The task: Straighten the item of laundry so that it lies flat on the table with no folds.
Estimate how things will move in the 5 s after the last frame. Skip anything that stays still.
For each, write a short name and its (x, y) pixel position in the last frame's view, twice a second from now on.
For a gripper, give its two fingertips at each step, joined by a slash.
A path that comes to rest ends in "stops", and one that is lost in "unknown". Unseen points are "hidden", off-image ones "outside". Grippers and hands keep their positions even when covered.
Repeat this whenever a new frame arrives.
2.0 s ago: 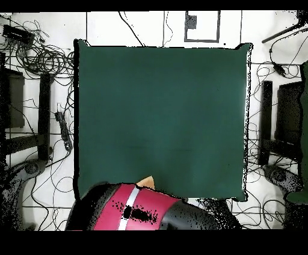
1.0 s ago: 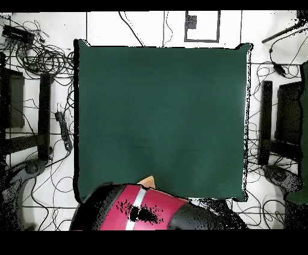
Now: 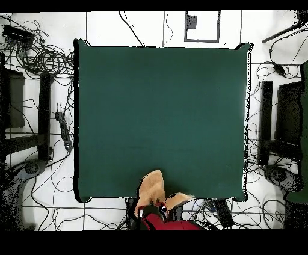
tan towel: (157, 198) (156, 193) (155, 186) (155, 173) (157, 163) (158, 158) stops
gripper: (154, 202)/(155, 202) (152, 196)/(154, 195) (151, 190)/(153, 190) (152, 176)/(154, 176) (155, 165)/(157, 165) (148, 158)/(158, 157) (149, 152)/(159, 151) (149, 146)/(159, 145) (150, 143)/(160, 142) (147, 141)/(157, 140) (140, 139)/(150, 137)

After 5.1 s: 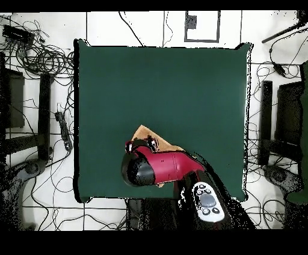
tan towel: (159, 157) (159, 157) (159, 157) (159, 157) (159, 156) (160, 156) (161, 156) (161, 156) (159, 154) (157, 148) (153, 138)
gripper: (140, 139)/(150, 137) (135, 136)/(144, 134) (137, 135)/(145, 132) (140, 139)/(148, 136) (141, 138)/(150, 135) (143, 137)/(150, 134) (147, 135)/(147, 135) (147, 135)/(147, 134) (146, 132)/(146, 132) (144, 125)/(144, 125) (140, 112)/(140, 112)

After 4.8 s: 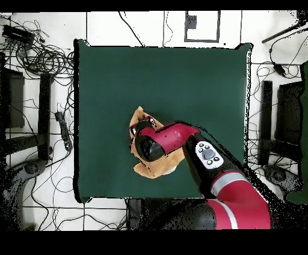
tan towel: (155, 144) (150, 132) (148, 127) stops
gripper: (141, 118)/(141, 118) (135, 105)/(135, 105) (129, 99)/(129, 99) (125, 100)/(132, 95) (127, 99)/(135, 93) (146, 103)/(155, 99) (167, 116)/(176, 113) (176, 128)/(185, 125) (177, 133)/(185, 131) (177, 133)/(185, 131) (179, 133)/(179, 133)

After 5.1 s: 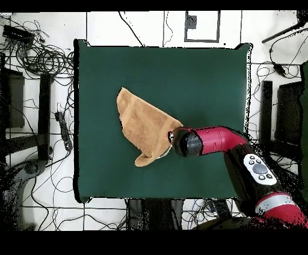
tan towel: (148, 126) (148, 126) (148, 126) (148, 126) (149, 126) (149, 126) (149, 125) (167, 121) (186, 110) (193, 105) (192, 105)
gripper: (179, 133)/(179, 133) (179, 132)/(179, 132) (180, 132)/(180, 132) (180, 131)/(180, 131) (180, 131)/(180, 131) (180, 131)/(180, 131) (182, 131)/(182, 131) (199, 120)/(199, 120) (227, 95)/(227, 95) (221, 82)/(229, 77) (210, 80)/(218, 74)

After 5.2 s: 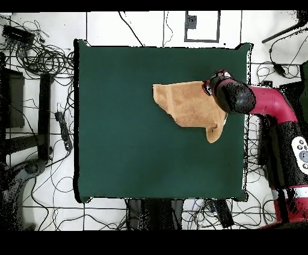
gripper: (206, 79)/(214, 73) (204, 79)/(213, 72) (204, 83)/(213, 74) (199, 95)/(207, 87) (197, 107)/(204, 100) (195, 118)/(202, 111) (193, 124)/(199, 118) (193, 127)/(200, 120) (196, 126)/(203, 119) (194, 127)/(200, 120) (189, 129)/(194, 122)

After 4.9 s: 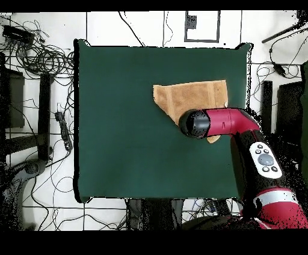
tan towel: (193, 106) (193, 106) (193, 106) (193, 105) (191, 107) (184, 113) (180, 119) stops
gripper: (190, 128)/(196, 121) (187, 126)/(193, 119) (189, 123)/(193, 118) (191, 119)/(191, 119) (187, 120)/(187, 120) (180, 125)/(180, 125) (176, 132)/(176, 132) (173, 135)/(173, 135) (173, 135)/(173, 134) (168, 136)/(174, 133) (168, 136)/(174, 133)

